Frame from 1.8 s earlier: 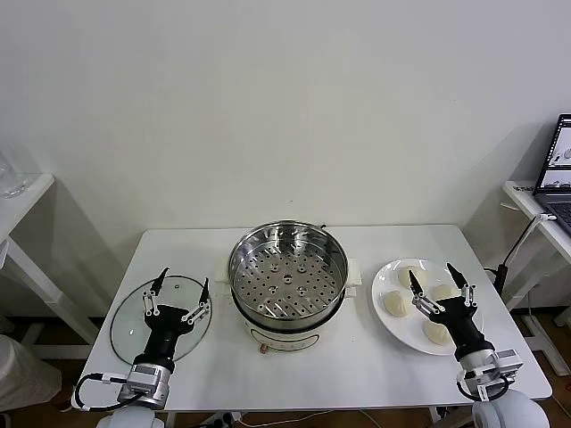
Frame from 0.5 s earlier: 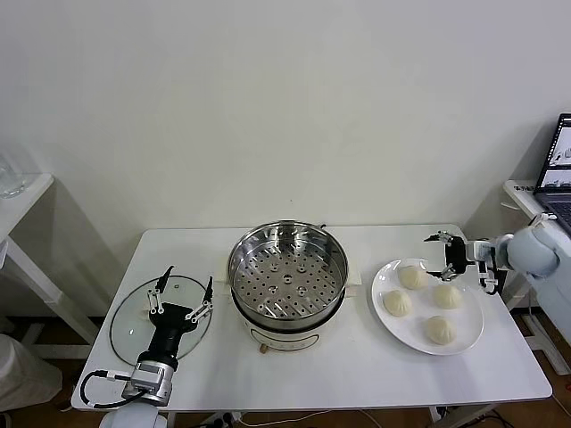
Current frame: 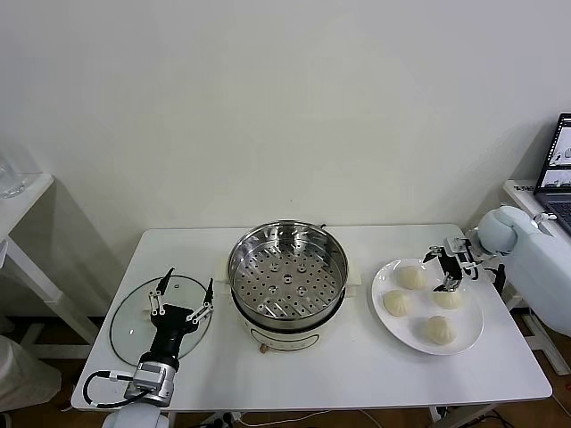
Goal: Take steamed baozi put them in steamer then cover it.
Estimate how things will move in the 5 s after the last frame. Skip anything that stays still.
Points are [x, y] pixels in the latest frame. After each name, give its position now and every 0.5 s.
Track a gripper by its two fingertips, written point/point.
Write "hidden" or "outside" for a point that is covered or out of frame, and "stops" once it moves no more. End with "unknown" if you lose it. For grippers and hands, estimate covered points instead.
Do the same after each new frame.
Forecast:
white baozi: [412, 277] [412, 277] [410, 277] [410, 274] [405, 240] [358, 219] [312, 229] [294, 243] [289, 251] stops
robot's right gripper: [427, 264]/[437, 293] [418, 265]/[428, 293] [415, 267]/[423, 290] [415, 262]/[423, 284] [398, 220]/[416, 241] [338, 209]/[365, 221] [296, 227]/[323, 233] [284, 244]/[310, 249] [280, 244]/[311, 251] [305, 218]/[336, 234] [387, 237]/[406, 266]

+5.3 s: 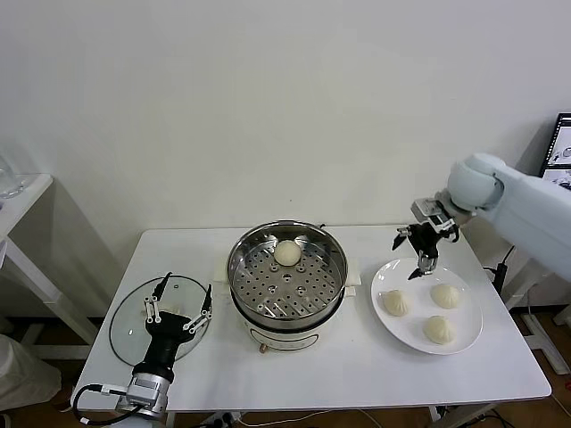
white baozi: [397, 303] [397, 303] [398, 303] [398, 303] [399, 303] [366, 277] [333, 250] [296, 251] [267, 267] [259, 275] [259, 278]
robot's left gripper: [168, 275]/[210, 287] [169, 276]/[210, 288] [169, 279]/[210, 291] [171, 280]/[212, 292] [172, 280]/[213, 292] [174, 278]/[215, 291] [172, 277]/[213, 291] [159, 277]/[202, 290] [154, 277]/[197, 290] [154, 279]/[196, 293] [159, 278]/[201, 291]
robot's right gripper: [403, 256]/[417, 286] [404, 280]/[414, 308] [401, 292]/[410, 320] [401, 297]/[408, 318] [406, 292]/[412, 313] [400, 249]/[407, 273] [341, 229]/[349, 255] [294, 244]/[301, 268] [268, 260]/[274, 283] [262, 254]/[269, 284] [327, 226]/[336, 256]

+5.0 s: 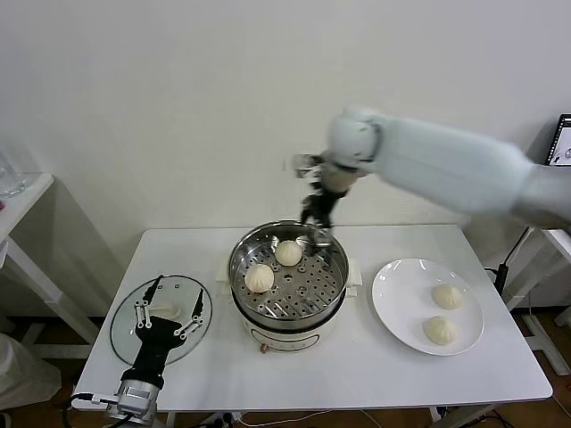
white baozi: [439, 330] [439, 330] [439, 330] [439, 330] [438, 330] [438, 328] [429, 289] [389, 253] [333, 232] [307, 256] [297, 286]
robot's left gripper: [159, 278]/[201, 291] [164, 279]/[206, 293] [166, 281]/[208, 294] [169, 283]/[211, 296] [170, 283]/[211, 296] [169, 282]/[210, 296] [170, 281]/[211, 295] [166, 279]/[208, 293] [162, 278]/[204, 292] stops
robot's right gripper: [327, 226]/[336, 256] [421, 269]/[437, 301] [449, 307]/[466, 339] [446, 315]/[461, 347] [439, 315]/[453, 347] [439, 319]/[450, 343] [431, 277]/[443, 302] [372, 213]/[394, 235] [316, 221]/[344, 232] [296, 261]/[326, 266] [286, 288]/[316, 291]

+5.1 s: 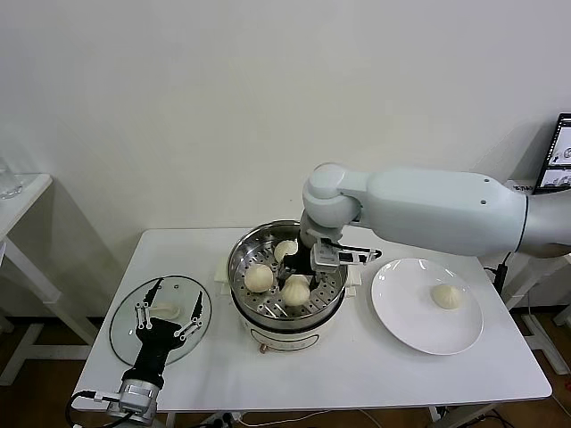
white baozi: [295, 290] [289, 300] [286, 304] stops
robot's left gripper: [159, 281]/[201, 294] [158, 282]/[199, 295] [160, 282]/[201, 295] [160, 283]/[201, 296] [167, 281]/[207, 295] [173, 284]/[214, 298] stops
robot's right gripper: [285, 290]/[315, 293] [278, 301]/[307, 303] [277, 305]/[306, 306] [277, 294]/[314, 299] [335, 246]/[370, 266] [415, 260]/[438, 292] [448, 277]/[465, 308] [453, 279]/[466, 308] [448, 282]/[459, 310] [448, 285]/[459, 313] [448, 287]/[457, 310]

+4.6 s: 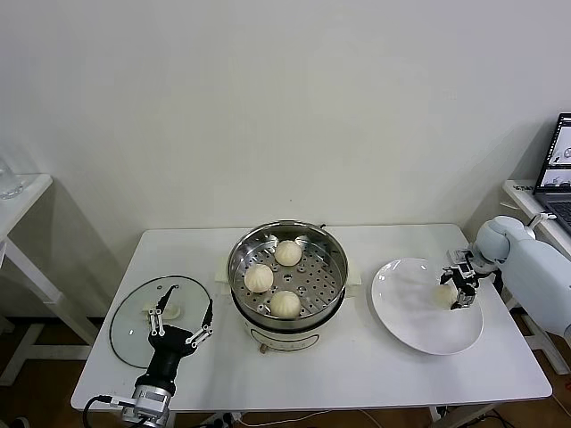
white baozi: [446, 296] [446, 295] [444, 273] [392, 247] [361, 245] [343, 257] [326, 269] [316, 275] stops
robot's left gripper: [171, 288]/[211, 302] [172, 287]/[212, 301] [170, 284]/[211, 298] [171, 278]/[212, 292] [163, 273]/[204, 287] [156, 271]/[198, 285] [158, 273]/[198, 287] [158, 274]/[199, 287] [158, 275]/[199, 288] [160, 276]/[201, 290] [156, 270]/[198, 283]
robot's right gripper: [447, 285]/[457, 311] [448, 286]/[457, 309] [443, 261]/[452, 286] [394, 231]/[402, 259] [338, 227]/[346, 255] [316, 251]/[326, 277] [321, 259]/[330, 285] [319, 263]/[327, 288] [313, 263]/[323, 291] [327, 241]/[336, 271] [345, 202]/[342, 235]

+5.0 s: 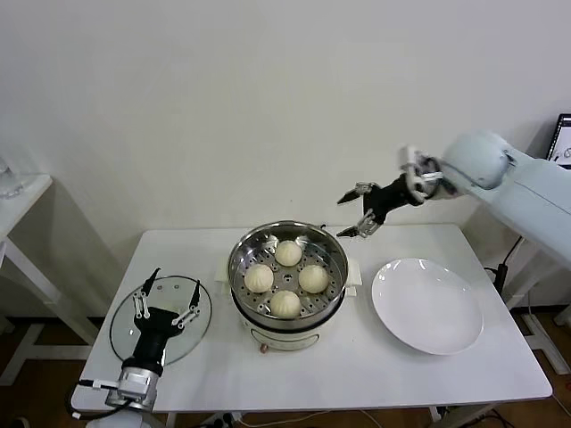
round glass lid: [161, 321] [161, 321] [161, 321] [161, 321] [161, 321] [161, 321] [161, 321] [161, 321] [157, 320] [149, 300] [140, 274]
robot's left gripper: [156, 270]/[198, 283] [152, 262]/[194, 273] [150, 266]/[192, 276] [143, 287]/[174, 303] [147, 307]/[158, 325] [153, 304]/[159, 322] [156, 288]/[162, 306] [159, 281]/[163, 296] [161, 289]/[162, 294] [145, 278]/[146, 281] [118, 237]/[120, 240]
robot's right gripper: [345, 202]/[342, 235] [387, 162]/[360, 187] [447, 235]/[410, 240] [465, 266]/[426, 263] [465, 276]/[427, 271] [465, 280]/[427, 274] [462, 282]/[424, 276] stops

